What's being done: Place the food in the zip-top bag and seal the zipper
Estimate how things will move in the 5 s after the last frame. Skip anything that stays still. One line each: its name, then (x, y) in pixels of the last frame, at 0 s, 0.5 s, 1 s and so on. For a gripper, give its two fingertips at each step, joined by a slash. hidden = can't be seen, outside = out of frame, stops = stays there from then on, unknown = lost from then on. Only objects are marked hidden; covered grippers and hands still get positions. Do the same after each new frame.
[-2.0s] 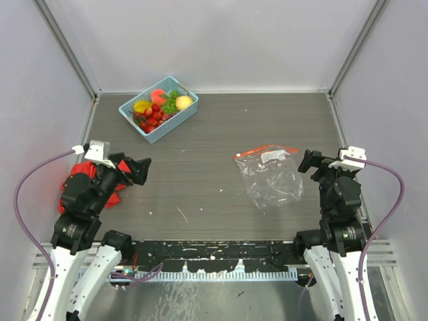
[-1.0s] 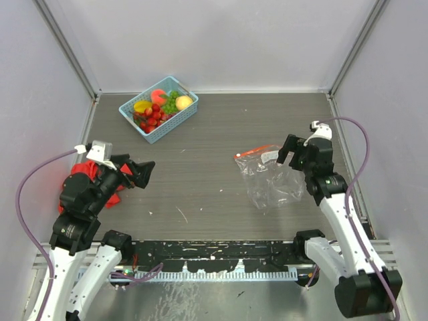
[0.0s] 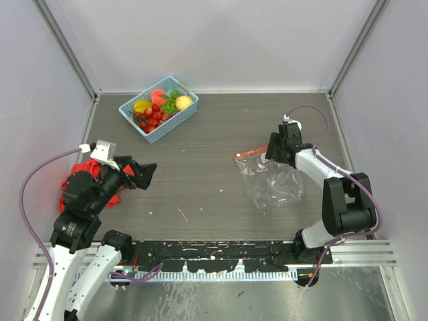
clear zip-top bag with orange zipper: (271, 176) (269, 174) (256, 168) (236, 167) (230, 171) (227, 174) (226, 174) (222, 174) (218, 171) (214, 168) (213, 167)
robot's left gripper: (133, 156)/(157, 163) (136, 156)/(159, 162) (147, 154)/(168, 157) (169, 159)/(186, 157) (187, 163)/(199, 160) (198, 167)/(204, 165) (205, 168)/(206, 167) (198, 168)/(199, 168) stops
robot's right gripper: (269, 156)/(283, 159) (272, 154)/(272, 154) (249, 147)/(249, 147) (225, 149)/(226, 149) (218, 156)/(218, 156) (214, 159)/(214, 159) (214, 160)/(214, 159) (209, 165)/(217, 155) (202, 162)/(217, 153) (196, 166)/(212, 158) (210, 160)/(215, 158)

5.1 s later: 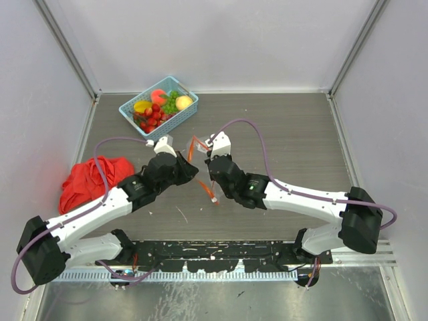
robot's left gripper: (195, 169)/(197, 169) (199, 170)/(205, 168) (203, 171)/(207, 170) (205, 171)/(206, 170) (192, 172)/(193, 171) (180, 171)/(181, 171) (190, 172)/(195, 171) (188, 172)/(195, 169) (196, 170)/(201, 168) (201, 170)/(205, 168) (204, 169)/(205, 169)

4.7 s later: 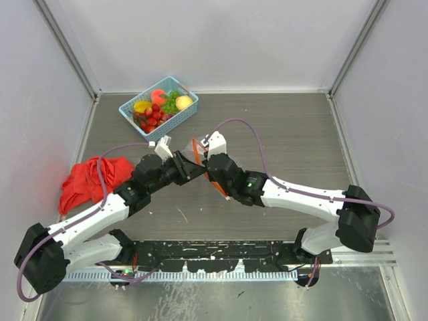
clear zip-top bag with orange zipper: (216, 165) (216, 167) (209, 169) (211, 168) (211, 166) (211, 161) (215, 158) (211, 158) (206, 157) (205, 156) (209, 158)
robot's left gripper: (203, 170)/(206, 168) (197, 172)/(198, 172) (183, 171)/(184, 171) (187, 171)/(188, 170) (187, 170)/(187, 170) (182, 172)/(183, 172) (187, 174)/(192, 172) (193, 166)/(194, 166) (184, 164)/(184, 164) (187, 164)/(187, 164) (190, 166)/(190, 166)
robot's right gripper: (209, 162)/(209, 161) (211, 161)/(211, 161) (216, 159)/(218, 158) (204, 167)/(216, 163) (205, 170)/(216, 166) (227, 161)/(228, 160) (220, 159)/(220, 159) (216, 161)/(217, 161) (228, 153)/(229, 152) (229, 152)/(231, 152) (231, 157)/(235, 155)

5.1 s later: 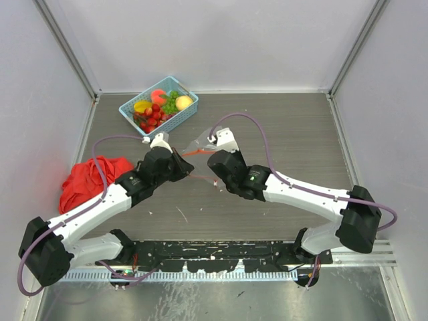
clear zip-top bag with orange zipper: (211, 159) (221, 157) (240, 151) (243, 153) (245, 156) stops
light blue fruit basket: (159, 110) (159, 110) (159, 110) (159, 110) (159, 110) (159, 110) (160, 112) (160, 119) (158, 126) stops
yellow pear: (184, 103) (184, 103) (184, 103) (184, 103) (184, 103) (184, 103) (184, 105) (183, 110) (183, 117) (183, 120) (183, 121)
robot's left gripper: (191, 166)/(192, 166) (198, 170)/(202, 168) (195, 161)/(206, 156) (165, 140)/(182, 131) (158, 117)/(177, 114) (164, 117)/(181, 115) (160, 132)/(176, 129) (156, 142)/(172, 136) (151, 154)/(167, 145) (157, 134)/(173, 125) (165, 127)/(180, 118)
robot's right gripper: (234, 157)/(235, 156) (240, 152)/(240, 152) (249, 151)/(249, 151) (251, 151)/(251, 151) (249, 153)/(249, 153) (248, 154)/(248, 154) stops

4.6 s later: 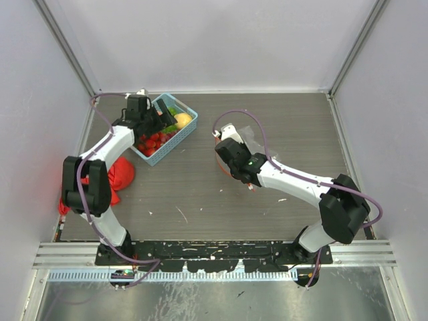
clear zip-top bag with orange zipper: (245, 156) (245, 156) (245, 156) (245, 156) (243, 156) (238, 153) (233, 151) (231, 152) (228, 154) (224, 154) (221, 159)
yellow pear: (183, 121) (183, 121) (183, 121) (183, 122) (181, 120) (179, 119) (182, 129) (193, 141) (204, 151) (203, 157) (204, 158)
robot's left gripper: (160, 130)/(176, 121) (167, 124)/(183, 115) (175, 122)/(191, 115) (178, 122)/(191, 116) (176, 121)/(188, 115) (169, 113)/(182, 106) (175, 127)/(187, 120) (183, 137)/(195, 131) (198, 146)/(210, 141) (194, 151)/(208, 146) (195, 152)/(211, 149)
robot's right gripper: (245, 155)/(245, 155) (245, 155)/(245, 155) (245, 154)/(245, 154) (244, 155)/(245, 155) (244, 155)/(245, 155) (241, 151)/(241, 151) (238, 149)/(238, 149) (235, 151)/(235, 151) (230, 152)/(230, 152) (224, 152)/(224, 152) (216, 155)/(216, 155)

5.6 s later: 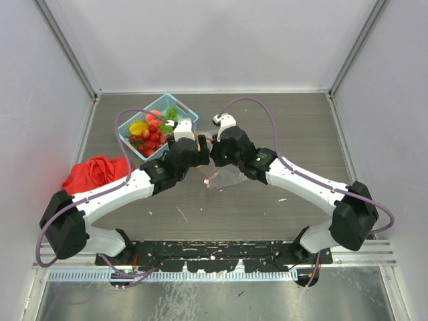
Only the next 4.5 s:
clear zip-top bag with orange zipper: (220, 162) (218, 162) (216, 162) (213, 158) (211, 155) (211, 150) (212, 146) (216, 154) (224, 151) (230, 149)
yellow pear: (200, 158) (204, 157) (206, 156) (206, 156) (205, 158) (208, 158) (211, 157) (216, 163) (227, 159) (236, 156)
robot's left gripper: (188, 150)/(207, 150) (186, 150)/(210, 150) (176, 148)/(201, 147) (182, 156)/(194, 155) (190, 152)/(191, 152) (191, 139)/(192, 139) (197, 137)/(197, 137) (205, 141)/(206, 142) (209, 140)/(209, 140) (214, 136)/(218, 138)
robot's right gripper: (211, 155)/(211, 155) (212, 158)/(212, 158) (212, 156)/(212, 156) (212, 156)/(212, 156) (221, 152)/(221, 152) (235, 137)/(235, 137) (232, 142)/(237, 140) (222, 140)/(232, 135) (238, 126)/(239, 126) (247, 129)/(248, 129)

